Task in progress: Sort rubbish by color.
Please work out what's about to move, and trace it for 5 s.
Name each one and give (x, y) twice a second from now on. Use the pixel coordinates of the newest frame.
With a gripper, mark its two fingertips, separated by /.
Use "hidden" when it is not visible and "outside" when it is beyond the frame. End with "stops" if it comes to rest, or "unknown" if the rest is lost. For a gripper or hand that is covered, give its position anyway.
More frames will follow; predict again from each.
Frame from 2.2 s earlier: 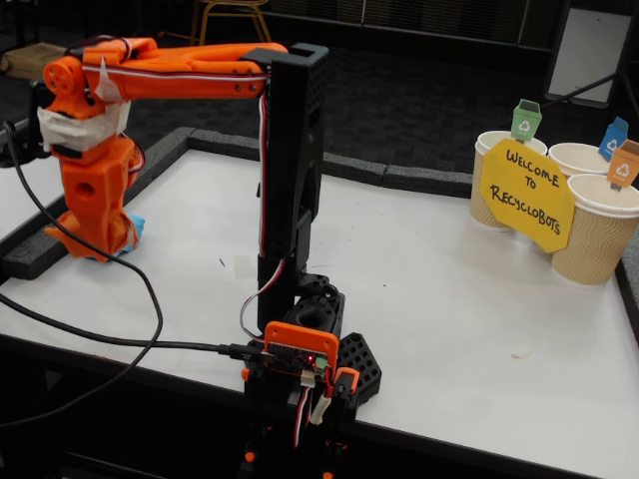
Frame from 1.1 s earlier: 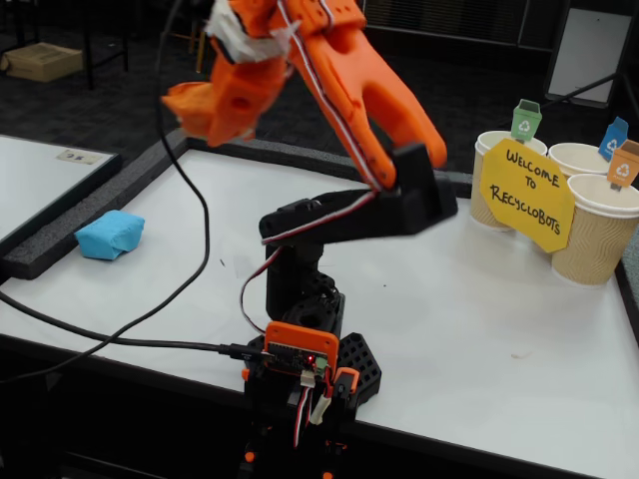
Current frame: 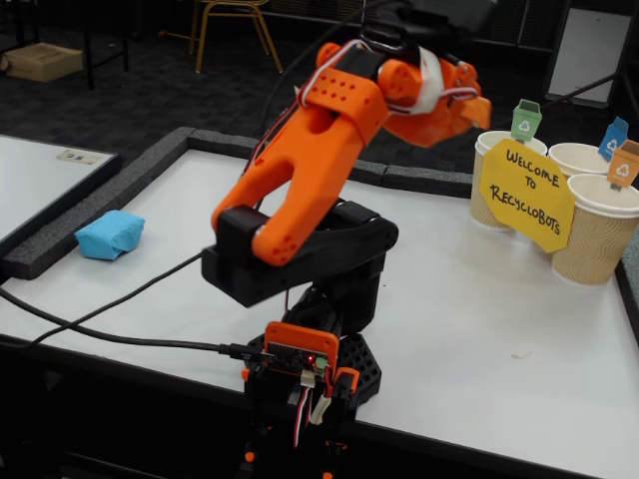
orange crumpled paper: (463, 113) (512, 143) (518, 166) (552, 164) (585, 162) (619, 160) (620, 164) (621, 168) (614, 182) (605, 200) (601, 207)
gripper: (466, 131)/(468, 127) (518, 163)/(521, 159) (517, 191)/(521, 187) (566, 159)/(569, 156) (606, 176)/(609, 173) (616, 175)/(620, 170) (623, 167)/(631, 157) (619, 174)/(631, 158) (598, 198)/(608, 187) (597, 197)/(615, 178) (587, 203)/(589, 201)

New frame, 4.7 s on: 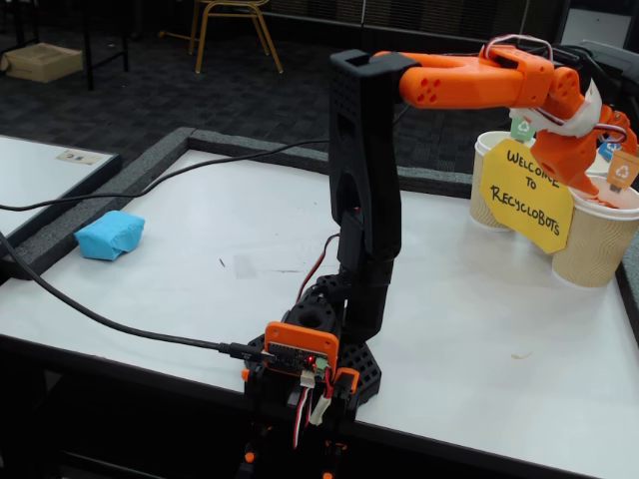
gripper: (598, 195)/(616, 177) (574, 196)/(574, 195) (487, 85)/(487, 85) (320, 71)/(320, 70) (253, 79)/(253, 79) (191, 129)/(191, 129) (164, 144)/(164, 144) (148, 158)/(147, 158) (125, 202)/(113, 197) (124, 211)/(99, 202) (138, 230)/(117, 224)

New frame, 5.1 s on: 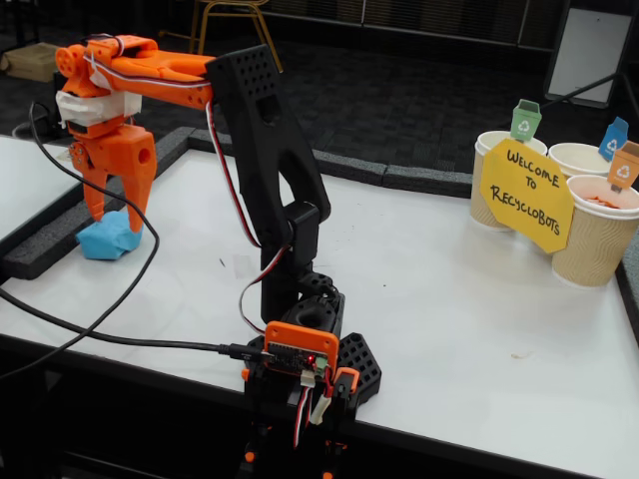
blue crumpled paper: (110, 236) (117, 238) (119, 239) (121, 239) (121, 239) (121, 239) (121, 239) (121, 239) (121, 238) (122, 228) (128, 224)
gripper: (138, 233)/(119, 228) (125, 246)/(107, 242) (123, 258)/(107, 256) (129, 254)/(111, 253) (135, 213)/(120, 212) (143, 227)/(127, 227) (128, 214)/(110, 213) (136, 219)/(115, 217) (140, 232)/(106, 231) (146, 238)/(110, 236) (153, 236)/(131, 234)

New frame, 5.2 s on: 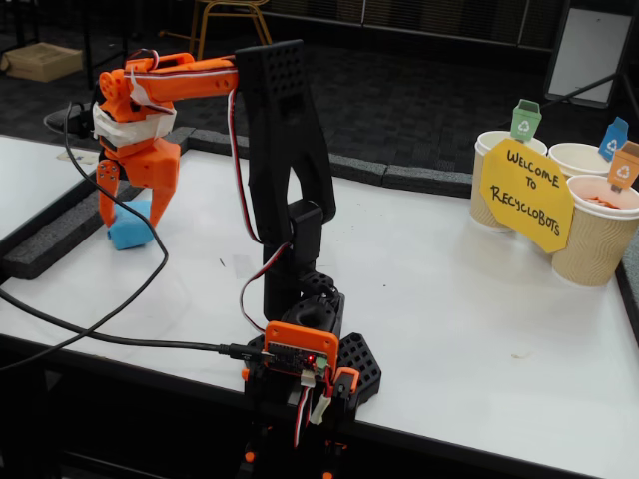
blue crumpled paper: (131, 225) (158, 174) (184, 123) (234, 80) (375, 73) (449, 93) (465, 91) (514, 87) (563, 84) (587, 86) (598, 85)
gripper: (150, 234)/(135, 232) (155, 234)/(147, 233) (161, 153)/(153, 150) (238, 99)/(232, 93) (354, 102)/(352, 94) (425, 119)/(426, 110) (444, 117)/(444, 108) (497, 111)/(498, 103) (548, 114)/(549, 107) (573, 96)/(574, 89) (575, 102)/(577, 91)

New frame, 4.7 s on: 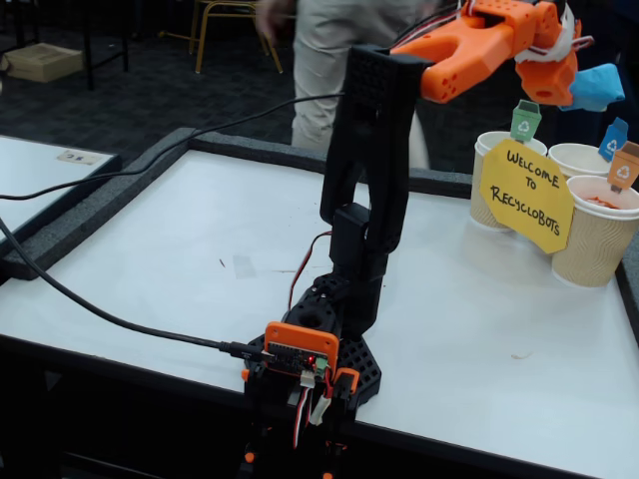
gripper: (574, 102)/(575, 95) (583, 100)/(586, 86) (587, 101)/(591, 82) (545, 92)/(547, 85) (421, 37)/(421, 37) (304, 47)/(304, 47) (246, 84)/(246, 84) (188, 159)/(188, 159) (155, 177)/(155, 177) (194, 157)/(194, 157) (276, 127)/(276, 127)

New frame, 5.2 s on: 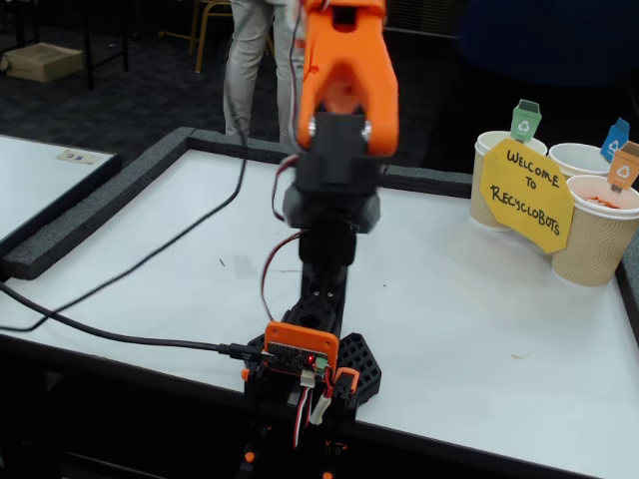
gripper: (347, 123)/(346, 123) (450, 173)/(450, 173) (488, 201)/(488, 201) (512, 196)/(512, 196) (440, 153)/(440, 152) (371, 131)/(371, 131) (372, 142)/(372, 142) (384, 210)/(384, 210) (380, 243)/(380, 243) (373, 257)/(373, 257) (372, 257)/(373, 257)

